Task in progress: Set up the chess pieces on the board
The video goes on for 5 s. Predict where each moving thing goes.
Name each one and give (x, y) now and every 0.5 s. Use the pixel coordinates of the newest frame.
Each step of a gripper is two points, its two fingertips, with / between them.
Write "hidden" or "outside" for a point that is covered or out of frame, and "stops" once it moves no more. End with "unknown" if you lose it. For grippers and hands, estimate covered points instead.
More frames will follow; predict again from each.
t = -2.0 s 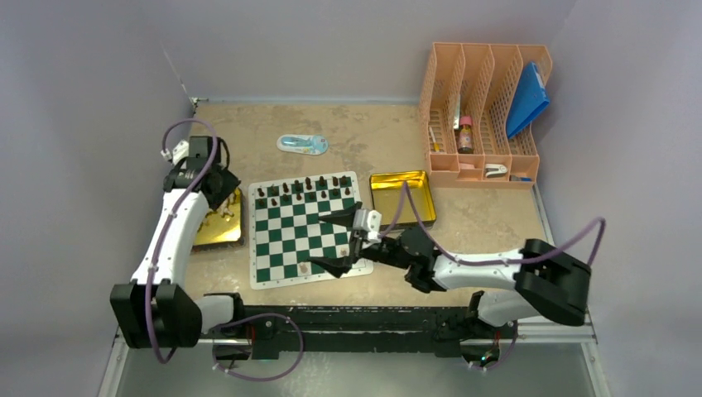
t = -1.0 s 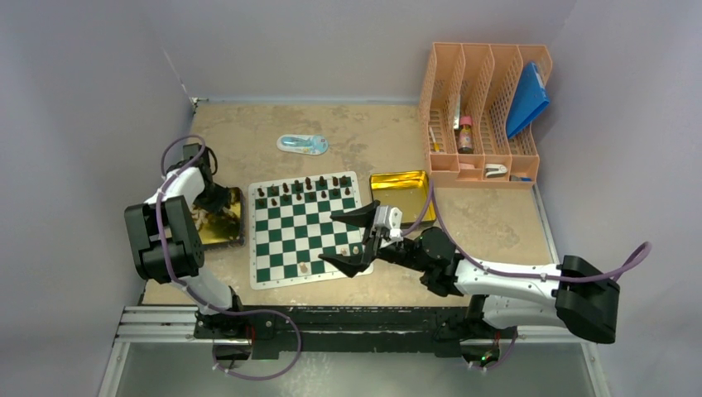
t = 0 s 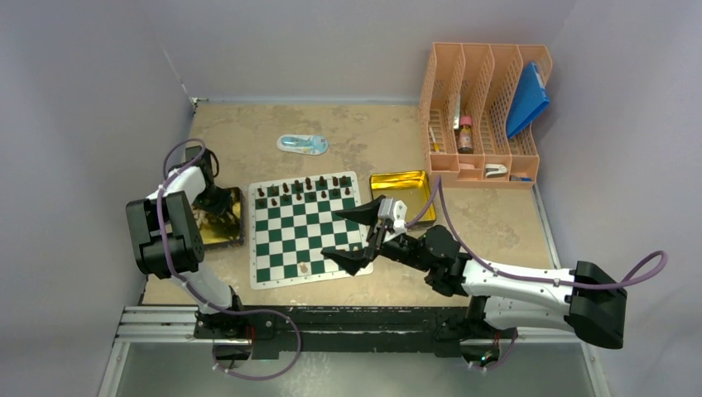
light wooden pawn: hidden (228, 204) (248, 195) (268, 199) (294, 219) (316, 239) (326, 250) stops
robot's left gripper: (228, 217)/(230, 213) (227, 206)/(229, 202) (246, 196)/(247, 192) (257, 195)/(258, 191) (294, 222)/(295, 218) (317, 242)/(320, 239) (323, 250)/(326, 247) (326, 250)/(329, 247) (326, 249)/(331, 244) (318, 231)/(328, 221) (274, 193)/(287, 186)
robot's right gripper: (322, 249)/(334, 213) (321, 236)/(337, 209) (309, 223)/(322, 204) (295, 222)/(308, 206) (322, 224)/(337, 209) (337, 219)/(353, 205) (344, 217)/(360, 204) (348, 217)/(365, 204) (353, 215)/(370, 201) (354, 215)/(372, 201) (347, 221)/(364, 205)

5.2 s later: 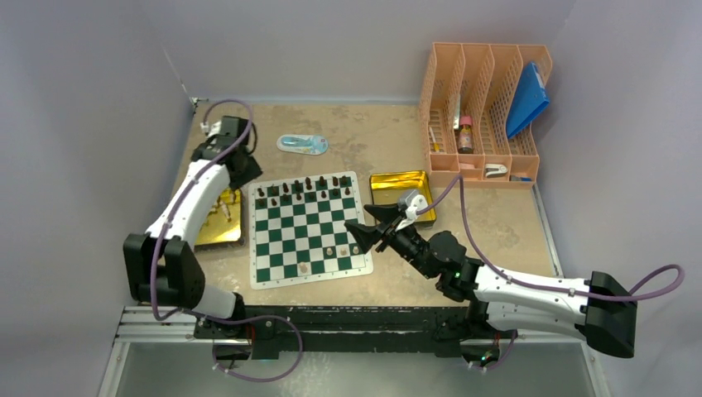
light wooden chess piece: (226, 212) (226, 212) (226, 212) (226, 212) (226, 205) (231, 189) (275, 186) (307, 202) (312, 207) stops
robot's left gripper: (244, 183)/(256, 177) (219, 195)/(226, 190) (219, 204)/(224, 200) (223, 213)/(229, 209) (223, 211)/(227, 208) (227, 184)/(232, 182) (276, 176)/(280, 177) (309, 200)/(312, 203) (314, 204)/(315, 207) stops
robot's right gripper: (345, 222)/(363, 206) (345, 222)/(362, 205) (344, 222)/(362, 206) (346, 221)/(363, 205) (343, 222)/(360, 206) (331, 226)/(348, 209) (333, 188)/(351, 173) (310, 191)/(318, 178) (314, 202)/(321, 193) (313, 202)/(319, 196) (315, 207)/(320, 201)

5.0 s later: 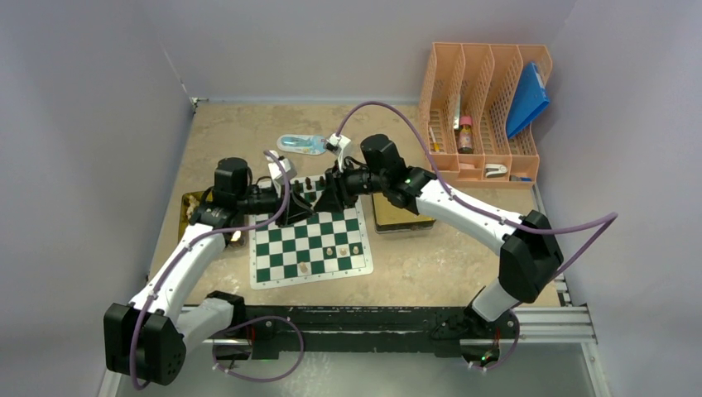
light wooden chess piece: (314, 211) (315, 209) (317, 205) (324, 191) (328, 184) (329, 185) (329, 187) (330, 189) (330, 190) (337, 193) hidden
robot's left gripper: (315, 209)/(317, 213) (317, 211)/(318, 215) (310, 186)/(320, 201) (315, 179)/(321, 179) (318, 179)/(321, 176) (320, 181)/(321, 179) (321, 184)/(321, 182) (322, 186)/(322, 185) (322, 186)/(322, 186) (310, 183)/(311, 183) (290, 197)/(292, 197)
robot's right gripper: (315, 207)/(320, 201) (316, 206)/(318, 204) (324, 201)/(325, 201) (332, 187)/(333, 187) (338, 180)/(338, 180) (338, 178)/(338, 178) (337, 181)/(337, 181) (338, 184)/(338, 183) (338, 185)/(338, 184) (343, 183)/(343, 183) (346, 217)/(347, 216)

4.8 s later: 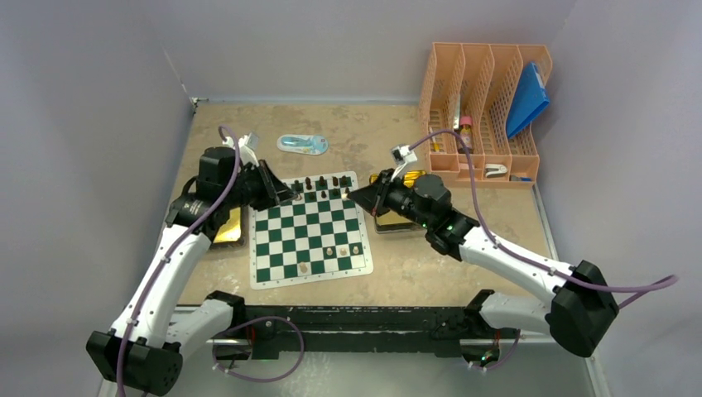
light wooden chess piece: (344, 196) hidden hidden hidden hidden hidden hidden (343, 263) stops
light wooden pawn: (297, 197) (291, 208) (280, 209) (284, 212) (286, 214) (288, 216) (298, 225) (314, 240) (315, 245) (316, 249) (316, 253)
robot's left gripper: (294, 195)/(296, 194) (292, 208)/(293, 208) (282, 208)/(284, 208) (285, 210)/(287, 210) (285, 211)/(287, 211) (286, 214)/(287, 213) (304, 219)/(306, 218) (315, 236)/(318, 236) (315, 245)/(318, 245) (317, 246)/(320, 246) (316, 251)/(319, 251)
robot's right gripper: (350, 194)/(350, 194) (345, 249)/(345, 248) (344, 259)/(345, 259) (344, 257)/(345, 257) (343, 260)/(345, 259) (339, 262)/(349, 257) (330, 246)/(355, 236) (343, 238)/(374, 227) (351, 236)/(382, 226) (356, 236)/(387, 227) (357, 237)/(389, 227)

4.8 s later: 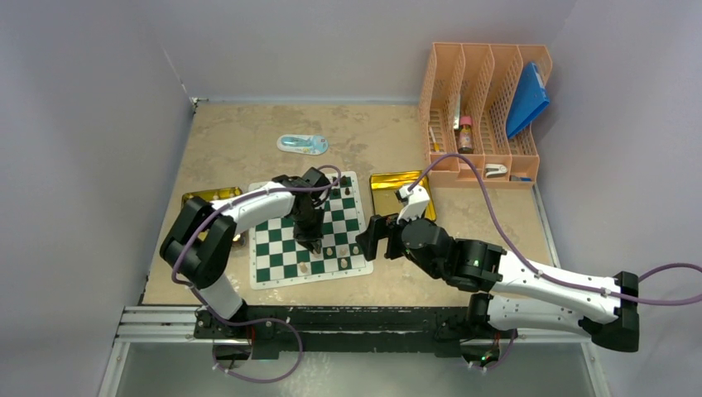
robot's left gripper: (317, 251)/(319, 251) (316, 253)/(319, 253) (314, 253)/(321, 254) (312, 244)/(324, 244) (281, 196)/(293, 194) (224, 185)/(231, 180) (217, 188)/(222, 184) (224, 199)/(229, 196) (227, 204)/(232, 201) stops
robot's right gripper: (357, 236)/(389, 227) (357, 237)/(389, 227) (357, 238)/(389, 228) (356, 240)/(387, 230) (350, 240)/(380, 227) (345, 243)/(374, 228) (336, 247)/(364, 228) (332, 244)/(359, 224) (329, 243)/(356, 222) stops

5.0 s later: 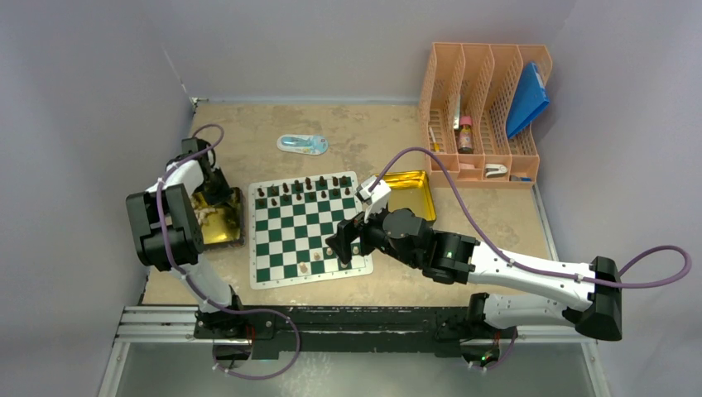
robot's left gripper: (232, 206)/(233, 205) (230, 202)/(235, 199) (231, 204)/(238, 201) (235, 203)/(236, 203) (233, 204)/(234, 203) (224, 195)/(231, 193) (233, 198)/(240, 197) (233, 200)/(236, 200) (226, 185)/(229, 185) (263, 175)/(266, 175) (310, 198)/(312, 199)
robot's right gripper: (327, 239)/(354, 218) (327, 237)/(355, 217) (325, 236)/(353, 216) (325, 237)/(352, 216) (324, 237)/(351, 216) (321, 237)/(347, 216) (320, 238)/(346, 216) (321, 238)/(347, 216) (322, 231)/(350, 211) (314, 224)/(336, 194) (326, 217)/(332, 197)

